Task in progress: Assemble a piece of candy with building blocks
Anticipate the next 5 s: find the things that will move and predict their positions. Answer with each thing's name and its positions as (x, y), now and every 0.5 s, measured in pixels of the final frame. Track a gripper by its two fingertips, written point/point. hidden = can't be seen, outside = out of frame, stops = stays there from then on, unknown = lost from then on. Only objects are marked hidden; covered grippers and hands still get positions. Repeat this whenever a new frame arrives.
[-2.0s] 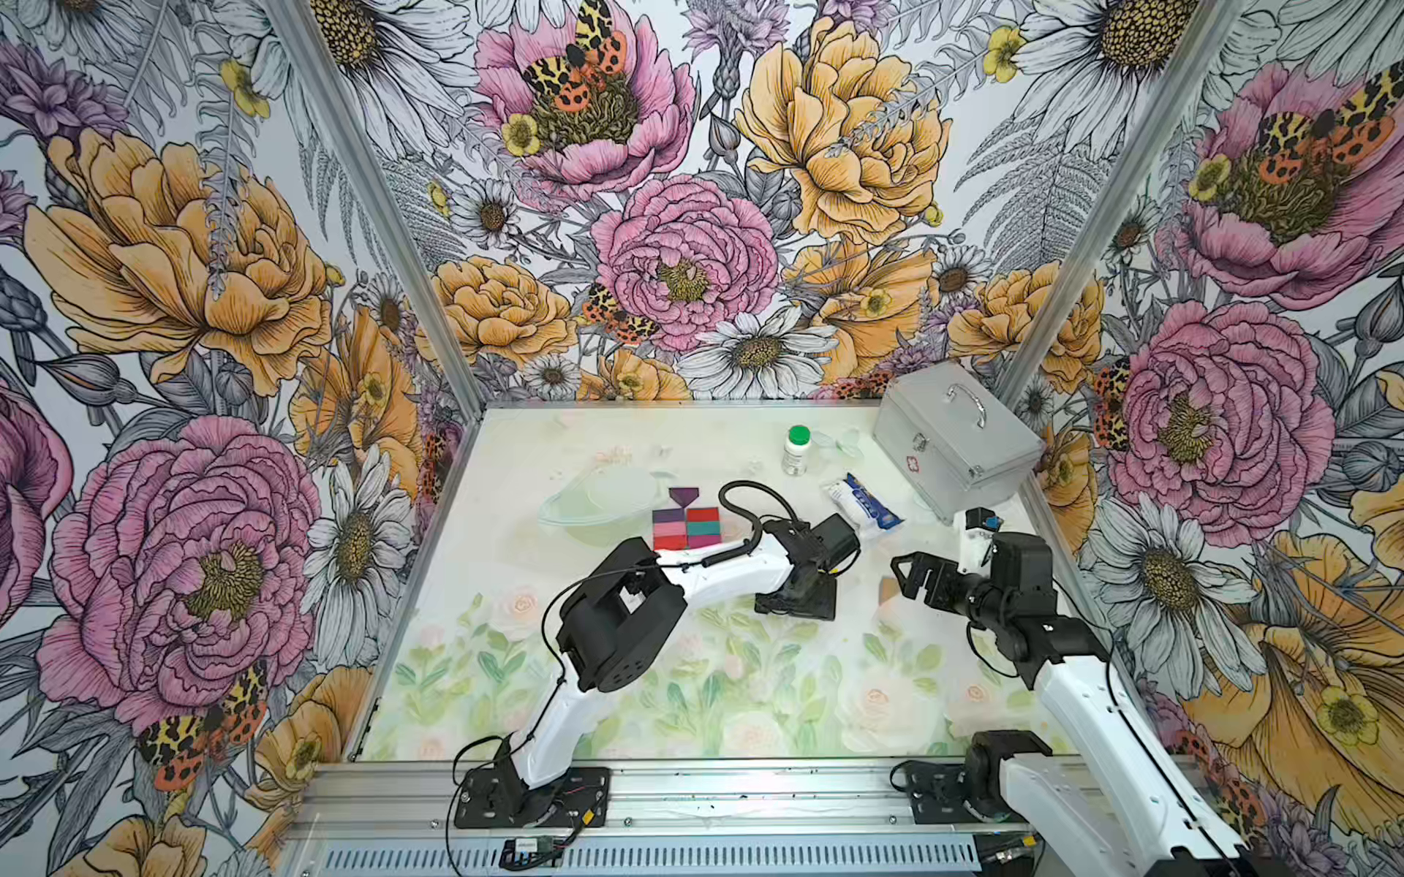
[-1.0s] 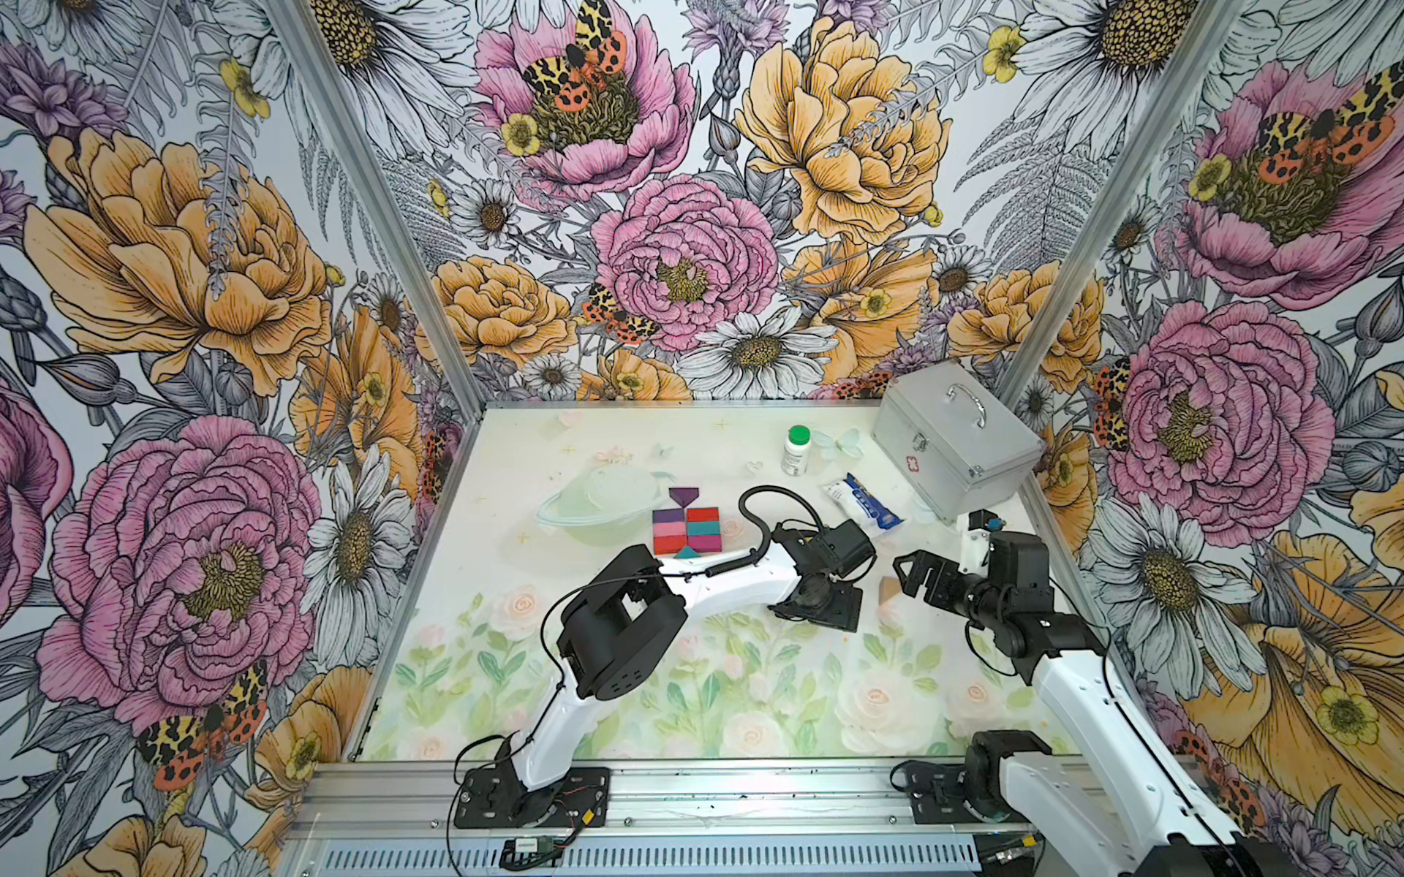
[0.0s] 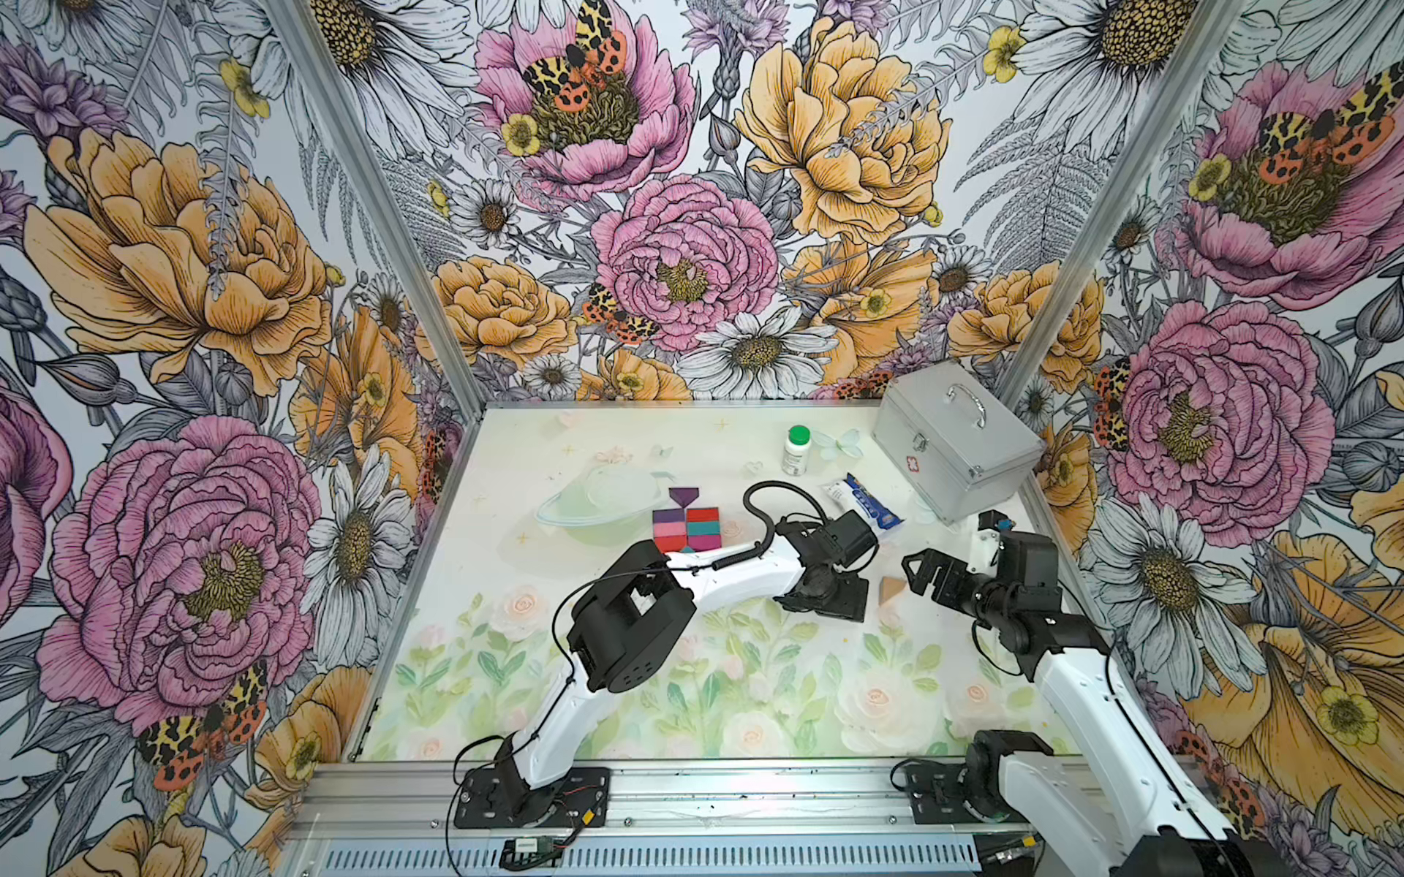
left gripper: (779, 607)/(785, 592) (746, 612)/(752, 596) (770, 585)/(770, 563) (772, 585)/(772, 563) (769, 587)/(769, 565) (766, 589)/(768, 567) (763, 592)/(763, 570) (761, 592)/(763, 572) (750, 594)/(752, 572) (739, 590)/(741, 568) (738, 591)/(740, 569)
right gripper: (904, 559)/(913, 590) (904, 557)/(913, 585) (888, 559)/(888, 581) (879, 566)/(879, 588) (867, 566)/(867, 585) (864, 562)/(864, 580) (860, 568)/(862, 588) (858, 566)/(863, 585) (831, 506)/(840, 522) (788, 500)/(810, 517) (785, 506)/(809, 521)

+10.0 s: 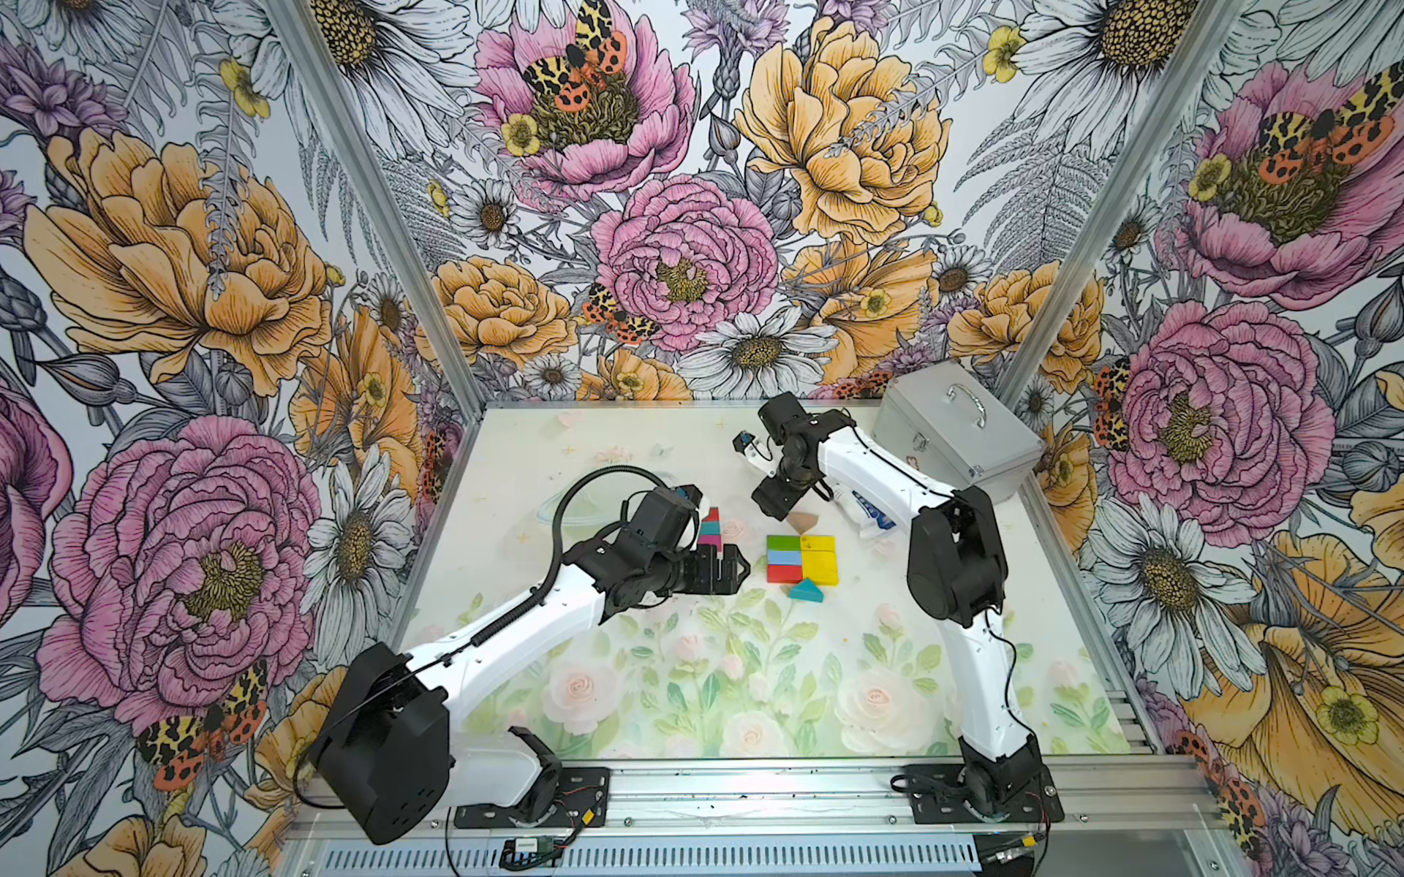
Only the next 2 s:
left gripper: (744, 585)/(748, 563) (606, 542)/(603, 498) (579, 570)/(566, 535) (581, 553)/(564, 515) (592, 546)/(577, 511)
right gripper: (755, 500)/(779, 520) (858, 542)/(869, 577) (895, 568)/(899, 607) (917, 515)/(910, 555) (915, 504)/(906, 544)

